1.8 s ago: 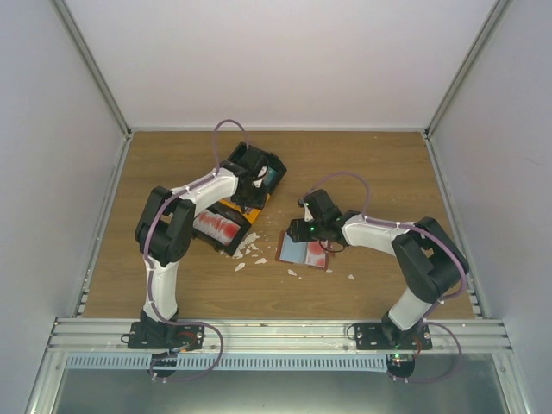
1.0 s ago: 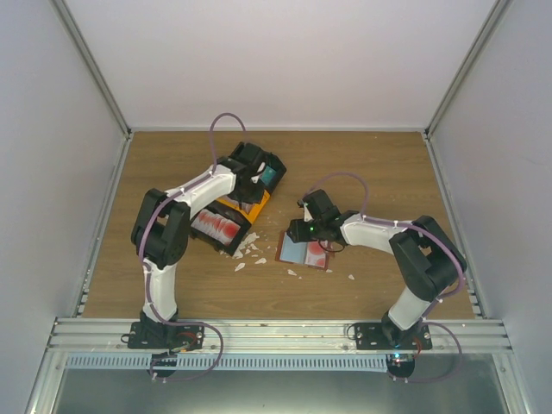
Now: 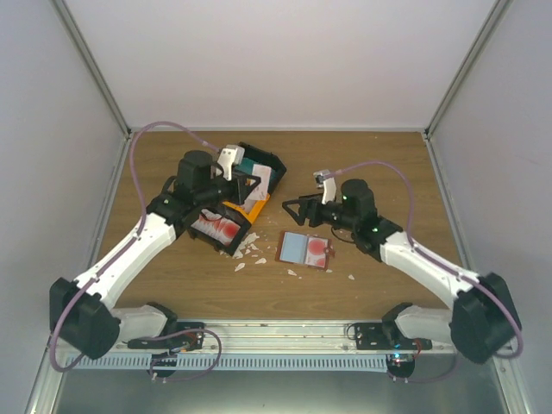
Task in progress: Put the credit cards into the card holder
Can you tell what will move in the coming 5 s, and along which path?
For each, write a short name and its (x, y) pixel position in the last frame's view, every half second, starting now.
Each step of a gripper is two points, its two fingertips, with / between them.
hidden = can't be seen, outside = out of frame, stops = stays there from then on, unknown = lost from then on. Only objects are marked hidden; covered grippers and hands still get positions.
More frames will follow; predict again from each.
white card with red floral print: (260, 182) (278, 197) (278, 203) (280, 201) (281, 200) (283, 202) (284, 205) (284, 210) (289, 213) (288, 217) (284, 221)
white card with red floral print: hidden hidden hidden hidden hidden hidden (282, 205) (283, 210) (288, 213) (287, 217) (282, 221)
robot's left gripper: (258, 179)/(259, 179) (275, 194)/(276, 194) (276, 199)/(276, 199) (269, 194)/(274, 197) (265, 194)/(271, 196) (264, 196)/(268, 199) (269, 203)/(272, 205) (270, 207)/(270, 207) (249, 193)/(249, 193) (258, 201)/(260, 204) (271, 209)/(272, 210)
robot's right gripper: (283, 204)/(300, 199) (289, 206)/(296, 199) (284, 212)/(284, 210) (280, 208)/(280, 208) (284, 209)/(284, 209) (286, 213)/(286, 212) (286, 215)/(285, 214) (287, 218)/(287, 217) (295, 221)/(295, 221) (291, 225)/(291, 225) (287, 229)/(287, 229)

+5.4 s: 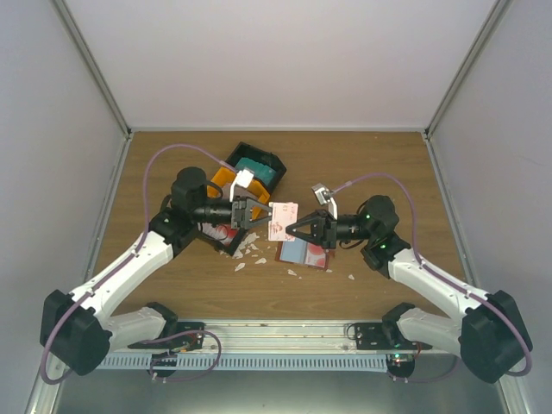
white card with red floral print: (284, 222) (291, 212) (301, 214) (310, 242) (311, 249) (307, 249) (303, 249) (300, 248) (297, 245) stops
white card with red floral print: (281, 222) (273, 211) (261, 212) (260, 237) (265, 248) (265, 249) (265, 251) (265, 251) stops
robot's left gripper: (278, 214)/(278, 215) (269, 204)/(269, 204) (252, 200)/(252, 200) (259, 233)/(260, 233) (264, 241)/(264, 241) (264, 244)/(265, 244) (264, 246)/(265, 246) stops
robot's right gripper: (286, 230)/(286, 229) (292, 217)/(292, 216) (302, 211)/(302, 211) (312, 247)/(312, 248) (311, 251)/(312, 251) (306, 251)/(307, 252) (302, 252)/(302, 252) (301, 250)/(302, 251) (296, 248)/(298, 249) (294, 246)/(300, 249) (286, 242)/(300, 244)

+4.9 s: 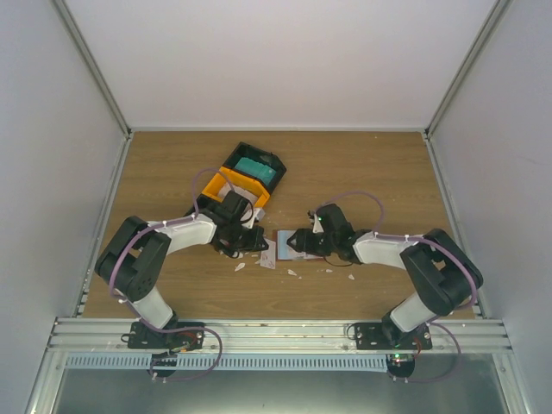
white card with red floral print: (268, 254) (270, 255) (270, 256) (272, 256) (276, 257) (277, 260) (277, 260) (278, 260) (279, 260) (279, 260) (284, 263)
robot's left gripper: (266, 248)/(267, 248) (268, 249)/(269, 249) (268, 250)/(269, 250) (271, 250)/(271, 250) (276, 251)/(276, 251) (276, 255)/(276, 255) (275, 255)/(276, 255) (276, 254)/(277, 254) (276, 254)/(276, 254) (279, 253)/(280, 253) (283, 257)/(284, 257)
robot's right gripper: (288, 242)/(302, 245) (288, 243)/(307, 244) (288, 246)/(313, 245) (295, 242)/(321, 243) (292, 248)/(314, 248) (291, 249)/(312, 247) (286, 249)/(312, 242) (291, 250)/(314, 243) (292, 248)/(317, 242) (295, 249)/(318, 244) (298, 251)/(319, 246)

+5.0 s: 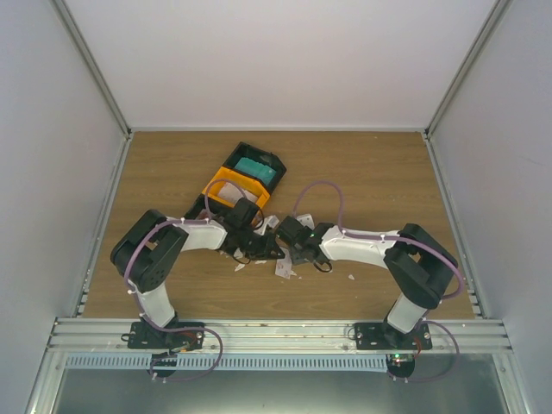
white card with red floral print: (284, 263) (285, 263) (285, 262) (284, 258) (282, 253) (279, 252) (277, 255) (276, 257) (279, 259) (282, 259) (285, 259)
robot's left gripper: (283, 257)/(284, 257) (285, 256)/(285, 256) (284, 256)/(285, 256) (284, 256)/(285, 256) (281, 246)/(281, 246) (273, 244)/(273, 244) (274, 249)/(275, 248) (274, 251)/(275, 251) (277, 253)/(278, 253) (280, 253)/(281, 252) (284, 252)/(284, 252)

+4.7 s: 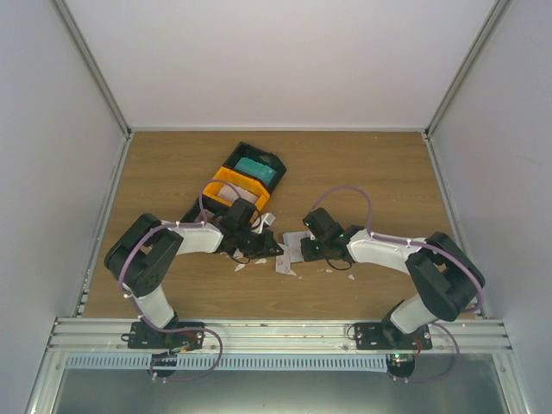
white card with red floral print: (295, 247) (299, 246) (305, 244) (321, 244) stops
white card with red floral print: (283, 260) (286, 259) (293, 255) (303, 252) (302, 247) (303, 242) (303, 237) (301, 235) (298, 238) (303, 240) (304, 242)
robot's left gripper: (282, 253)/(282, 253) (285, 253)/(286, 252) (292, 249)/(293, 249) (303, 245)/(303, 245) (300, 241)/(301, 241) (301, 232)/(301, 232) (299, 231)/(301, 231) (297, 238)/(297, 238) (294, 242)/(294, 242) (298, 243)/(299, 243) (300, 244)/(301, 244)
robot's right gripper: (303, 250)/(311, 249) (314, 236)/(333, 236) (319, 248)/(341, 251) (318, 243)/(339, 247) (322, 240)/(341, 242) (302, 242)/(311, 241) (305, 237)/(306, 237) (306, 236)/(311, 235) (325, 243)/(343, 245) (325, 250)/(341, 251) (325, 249)/(340, 250)

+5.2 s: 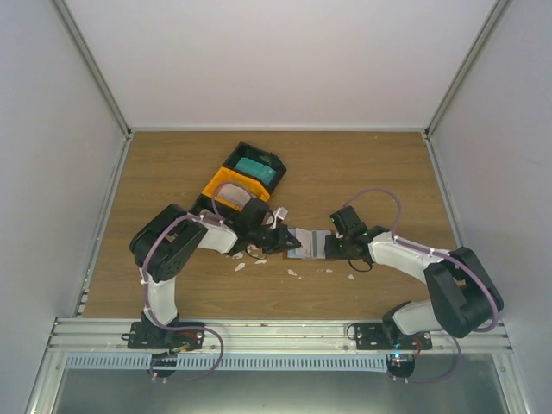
white card with red floral print: (304, 242) (304, 240) (304, 244) (305, 244) (306, 244) (308, 244) (312, 244) (312, 245) (312, 245) (319, 245) (321, 245)
robot's left gripper: (299, 245)/(300, 245) (301, 243)/(301, 242) (301, 247)/(302, 246) (301, 248)/(302, 248) (303, 247)/(303, 247) (303, 246)/(304, 246) (307, 249)/(307, 249) (305, 249)/(306, 249) (307, 249)/(307, 249) (314, 250)/(315, 249) (314, 251)/(320, 249)

